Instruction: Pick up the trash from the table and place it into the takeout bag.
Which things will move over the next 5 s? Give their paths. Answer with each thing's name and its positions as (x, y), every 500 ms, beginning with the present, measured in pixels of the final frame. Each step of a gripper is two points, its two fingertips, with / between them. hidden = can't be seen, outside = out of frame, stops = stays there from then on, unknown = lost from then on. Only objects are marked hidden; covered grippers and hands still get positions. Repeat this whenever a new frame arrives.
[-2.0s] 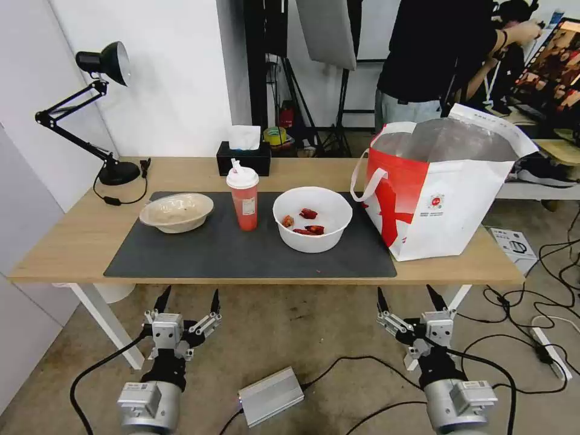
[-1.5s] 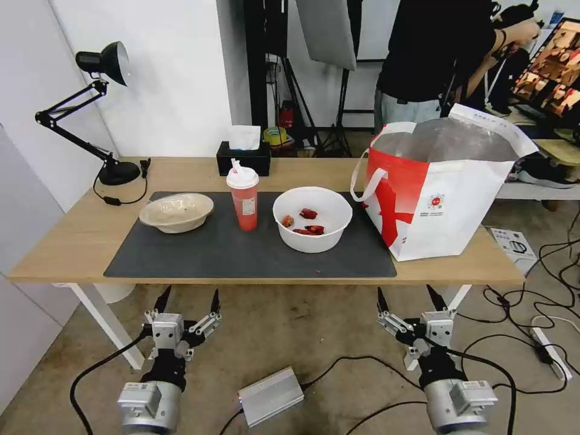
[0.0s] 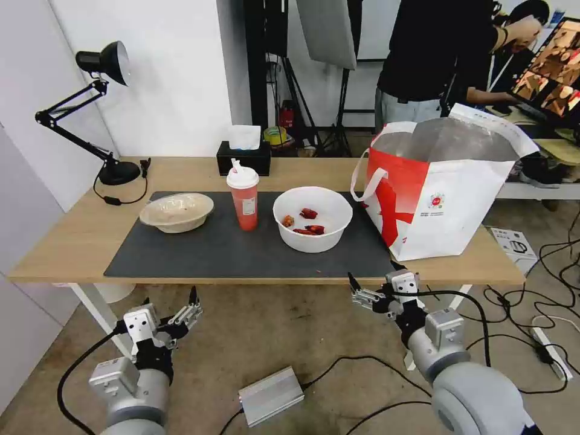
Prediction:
robot's right gripper: (393, 262)/(350, 274) (394, 260)/(350, 271) (388, 230)/(345, 246) (381, 208)/(340, 234) (352, 208)/(318, 239) (329, 204)/(301, 238) (315, 200)/(294, 235) (313, 202)/(300, 239) (314, 206)/(305, 242) (313, 214)/(308, 250) (314, 219)/(310, 255)

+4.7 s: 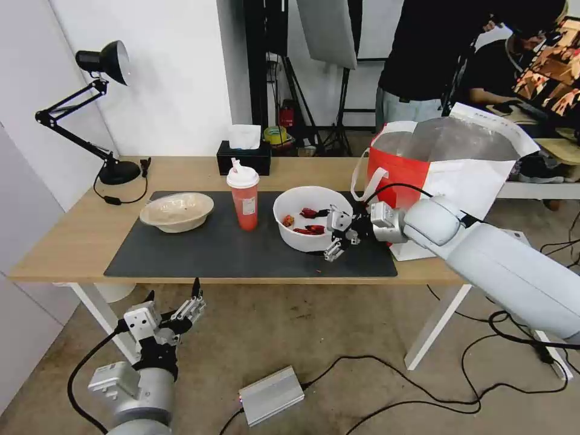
white plastic bowl with food scraps: (313, 218) (313, 218) (313, 218) (313, 218) (312, 218) (312, 217) (314, 215) (316, 208) (317, 201) (314, 195) (308, 191)
robot's right gripper: (313, 217)/(309, 253) (314, 218)/(310, 254) (312, 213)/(308, 248) (308, 214)/(305, 248) (307, 217)/(304, 251) (303, 226)/(302, 246) (301, 236)/(301, 237) (300, 235)/(300, 235) (303, 227)/(302, 228) (301, 221)/(301, 221) (291, 219)/(291, 220)

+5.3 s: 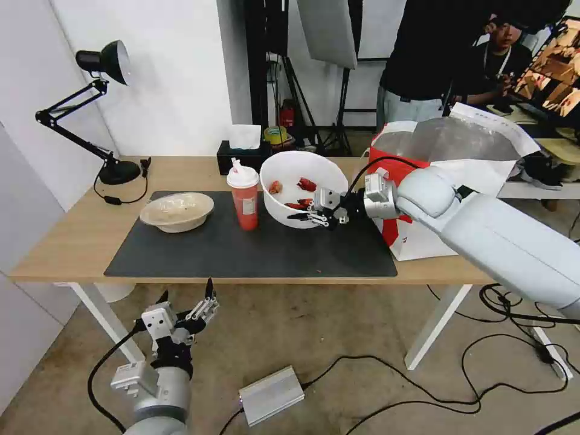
white plastic bowl with food scraps: (304, 188) (304, 184) (309, 159) (318, 133) (329, 106) (353, 94) (378, 85) (404, 97) (419, 112) (420, 121) (423, 121)
robot's left gripper: (166, 294)/(211, 280) (173, 296)/(218, 282) (172, 295)/(216, 281) (172, 294)/(216, 280) (172, 294)/(216, 280) (173, 293)/(217, 279) (174, 291)/(218, 278) (176, 291)/(220, 278) (176, 292)/(220, 279) (180, 293)/(223, 280) (182, 292)/(225, 279)
robot's right gripper: (290, 217)/(290, 217) (291, 213)/(291, 213) (294, 185)/(294, 186) (299, 164)/(299, 164) (312, 127)/(312, 127) (335, 116)/(335, 116) (356, 107)/(356, 107) (390, 111)/(390, 112) (401, 128)/(401, 128) (399, 139)/(399, 140) (400, 139)/(400, 140)

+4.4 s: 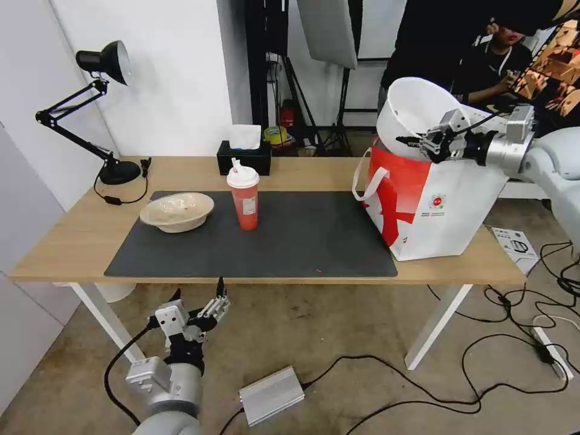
robot's right gripper: (399, 138)/(399, 139) (401, 141)/(401, 141) (404, 131)/(398, 140) (416, 118)/(397, 144) (420, 111)/(397, 142) (422, 102)/(393, 131) (417, 102)/(377, 124) (416, 136)/(369, 149) (402, 182)/(354, 189) (400, 230)/(355, 233) (397, 261)/(352, 263)

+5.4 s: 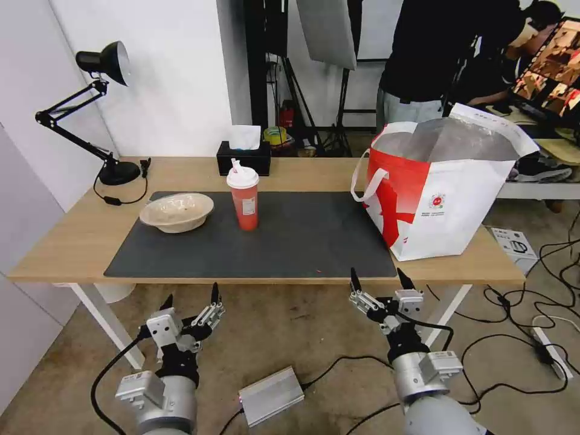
robot's right gripper: (398, 271)/(353, 271) (393, 283)/(348, 284) (394, 283)/(349, 285) (363, 245)/(318, 261) (326, 223)/(286, 249) (300, 217)/(263, 244) (278, 202)/(241, 227) (275, 197)/(237, 214) (274, 196)/(237, 208) (269, 193)/(233, 203) (265, 192)/(230, 202)

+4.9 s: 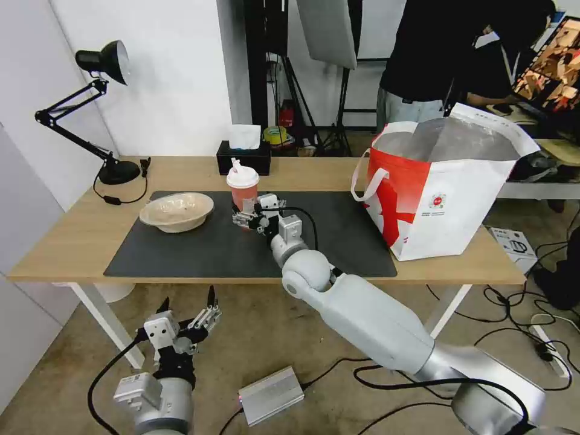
red drink cup with white lid: (245, 197) (245, 197) (245, 197) (245, 197) (244, 197) (245, 194) (251, 186) (271, 172) (303, 160) (334, 151) (365, 128)
robot's right gripper: (267, 193)/(232, 202) (259, 191)/(224, 200) (263, 190)/(230, 198) (259, 189)/(226, 196) (253, 189)/(230, 193) (246, 192)/(240, 193) (244, 184)/(242, 185) (273, 166)/(271, 167) (304, 154)/(302, 155) (335, 148)/(332, 148) (366, 122)/(365, 122)

